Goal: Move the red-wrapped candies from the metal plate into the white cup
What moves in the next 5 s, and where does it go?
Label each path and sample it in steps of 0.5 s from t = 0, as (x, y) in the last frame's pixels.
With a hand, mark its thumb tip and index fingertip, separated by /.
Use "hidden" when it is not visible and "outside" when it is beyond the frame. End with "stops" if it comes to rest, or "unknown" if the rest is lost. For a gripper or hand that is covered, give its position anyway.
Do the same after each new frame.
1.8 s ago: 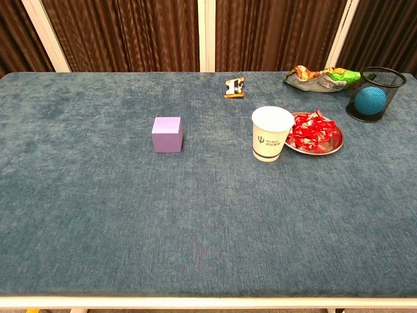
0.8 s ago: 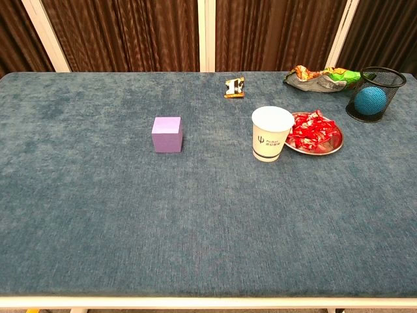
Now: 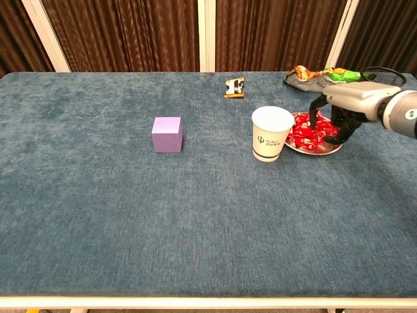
red-wrapped candy: (306, 142) (306, 142) (306, 140) (308, 114) hidden hidden hidden hidden hidden hidden hidden
five-fingered robot hand: (324, 138)/(313, 127) (318, 144)/(308, 132) (313, 145)/(304, 133) (313, 118)/(306, 107) (298, 110)/(288, 99) (298, 106)/(283, 92) (327, 121)/(315, 110) (338, 134)/(329, 126) (334, 136)/(325, 127) (334, 140)/(325, 129) (331, 142)/(322, 128)

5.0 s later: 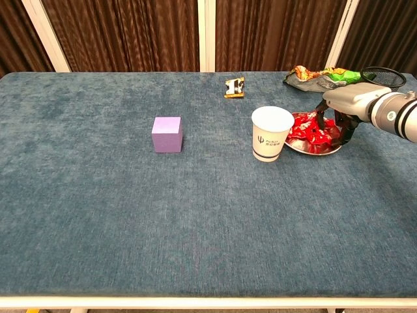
red-wrapped candy: (322, 138) (322, 129) (313, 111) (287, 96) (272, 115) hidden hidden hidden hidden hidden hidden
red-wrapped candy: (313, 136) (313, 138) (313, 139) (313, 139) (313, 139) (313, 139) (313, 139) (312, 139) (310, 131) (300, 104) (283, 115)
five-fingered robot hand: (331, 142)/(322, 128) (329, 133)/(321, 122) (320, 115)/(312, 105) (296, 100)/(286, 90) (295, 116)/(286, 106) (334, 118)/(323, 104) (328, 142)/(318, 130) (316, 144)/(305, 132) (316, 133)/(307, 124) (308, 106)/(296, 98) (290, 108)/(277, 100)

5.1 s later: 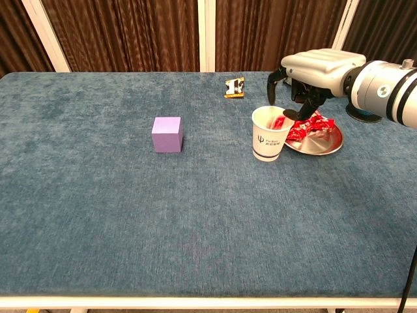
red-wrapped candy: (278, 123) (272, 130) (271, 131) (271, 131) (271, 131) (271, 131) hidden hidden hidden hidden hidden
red-wrapped candy: (296, 134) (296, 134) (296, 134) (296, 133) (299, 127) (298, 91) (280, 115) (275, 124) stops
five-fingered robot hand: (284, 112)/(272, 104) (315, 114)/(303, 100) (309, 134)/(299, 118) (303, 137)/(292, 122) (303, 128)/(295, 119) (307, 94)/(296, 84) (287, 103)/(273, 97) (302, 96)/(285, 79) (311, 126)/(296, 110) (295, 135)/(280, 116) (295, 137)/(282, 119)

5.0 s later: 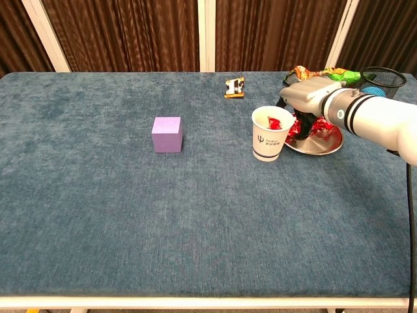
red-wrapped candy: (291, 129) (291, 110) (284, 100) (272, 121) (269, 127) stops
red-wrapped candy: (303, 129) (304, 130) (304, 130) (304, 130) (304, 130) (305, 130) (307, 126) (303, 120) (283, 117) (276, 124) (278, 127)
five-fingered robot hand: (295, 137)/(282, 119) (295, 114)/(287, 104) (289, 106)/(279, 95) (293, 103)/(275, 84) (323, 116)/(307, 98) (317, 134)/(305, 119) (314, 130)/(305, 119) (309, 120)/(303, 111) (290, 116)/(282, 108) (291, 104)/(274, 85) (313, 109)/(301, 95)

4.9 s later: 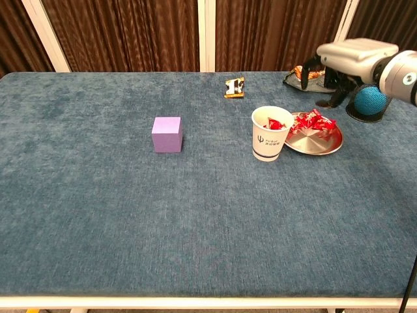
red-wrapped candy: (299, 123) (299, 123) (299, 124) (298, 111) (293, 86) (280, 110) (273, 121) stops
red-wrapped candy: (324, 125) (324, 125) (324, 125) (324, 125) (324, 125) (324, 125) (324, 125) (324, 125) (321, 125) (322, 127) (319, 117)
red-wrapped candy: (310, 119) (310, 119) (310, 119) (310, 119) (310, 119) (310, 119) (310, 119) (310, 119) (302, 119) stops
five-fingered robot hand: (316, 103)/(304, 89) (304, 126)/(294, 113) (302, 129)/(293, 118) (300, 117)/(292, 106) (297, 91)/(288, 80) (291, 103)/(277, 88) (318, 106)/(303, 92) (339, 124)/(328, 112) (327, 131)/(316, 120) (326, 132)/(317, 122) (323, 121)/(313, 112)

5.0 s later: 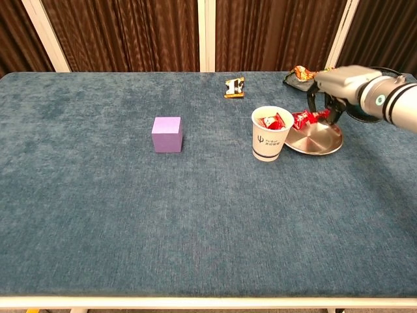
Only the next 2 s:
red-wrapped candy: (319, 116) (294, 83) (269, 119) (273, 121) (273, 121)
five-fingered robot hand: (323, 121)/(313, 112) (300, 87)/(289, 77) (274, 117)/(263, 110) (327, 91)/(300, 64) outside

